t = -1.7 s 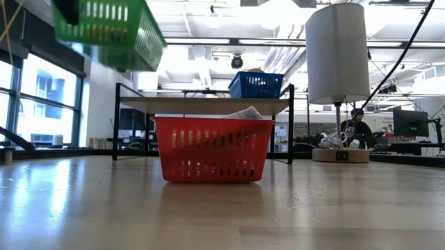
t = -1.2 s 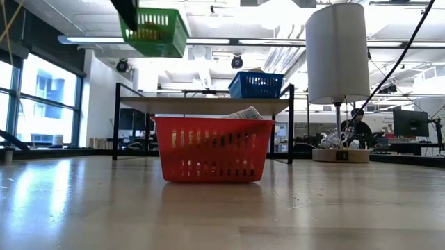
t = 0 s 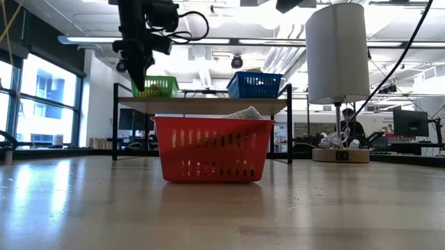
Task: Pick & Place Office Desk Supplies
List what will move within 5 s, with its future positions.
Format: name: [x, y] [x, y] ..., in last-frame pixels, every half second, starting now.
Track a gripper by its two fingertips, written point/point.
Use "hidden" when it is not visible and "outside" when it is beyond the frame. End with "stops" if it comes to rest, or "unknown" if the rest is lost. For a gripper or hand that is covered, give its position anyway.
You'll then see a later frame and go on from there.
red plastic basket: [213, 149] [213, 149] [213, 149] [213, 149] [213, 149] [214, 149] [218, 149] [222, 150] [227, 150] [233, 122] [229, 59]
robot's left gripper: [141, 91]/[141, 91] [141, 91]/[140, 91] [144, 80]/[142, 81] [134, 48]/[134, 47] [116, 17]/[116, 12] [99, 31]/[98, 27] [92, 39]/[90, 35] [90, 36]/[87, 31] [104, 33]/[103, 29] [107, 33]/[105, 30] [113, 32]/[111, 29]
robot's right gripper: outside/[287, 10] outside/[281, 11] outside/[282, 11] outside/[287, 7] [267, 44]/[242, 61] [209, 73]/[199, 81] [187, 124]/[182, 115] [203, 137]/[201, 129] [209, 158]/[207, 151] [223, 145]/[223, 145] [215, 45]/[215, 45]

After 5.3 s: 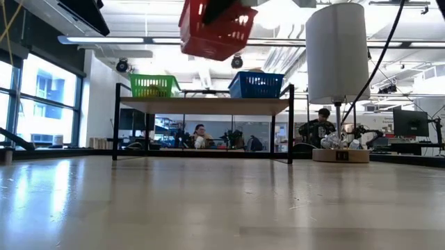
red plastic basket: [216, 26] [210, 58] [206, 82] [205, 85] stops
robot's left gripper: [109, 31]/[107, 28] [103, 35]/[100, 32] [102, 37]/[99, 35] [102, 37]/[99, 35] [102, 38]/[99, 35] [103, 39]/[101, 36] [112, 46]/[107, 45] [95, 11]/[92, 8] [104, 44]/[103, 42] [85, 75]/[81, 73] [96, 86]/[93, 85]
robot's right gripper: [209, 24]/[209, 24] [194, 47]/[194, 47] [192, 84]/[192, 84] [193, 86]/[194, 85] [194, 66]/[196, 61] [223, 31]/[222, 25] [302, 16]/[302, 16] [349, 20]/[349, 20] outside [351, 55]/[351, 55] [352, 79]/[352, 79]

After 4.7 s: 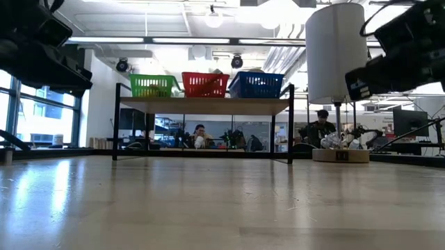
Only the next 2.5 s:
robot's left gripper: [87, 83]/[83, 81] [95, 84]/[92, 82] [94, 88]/[91, 86] stops
robot's right gripper: [355, 70]/[355, 70] [349, 76]/[349, 76] [348, 77]/[348, 77] [348, 77]/[348, 77] [345, 55]/[345, 55] [356, 65]/[356, 65]

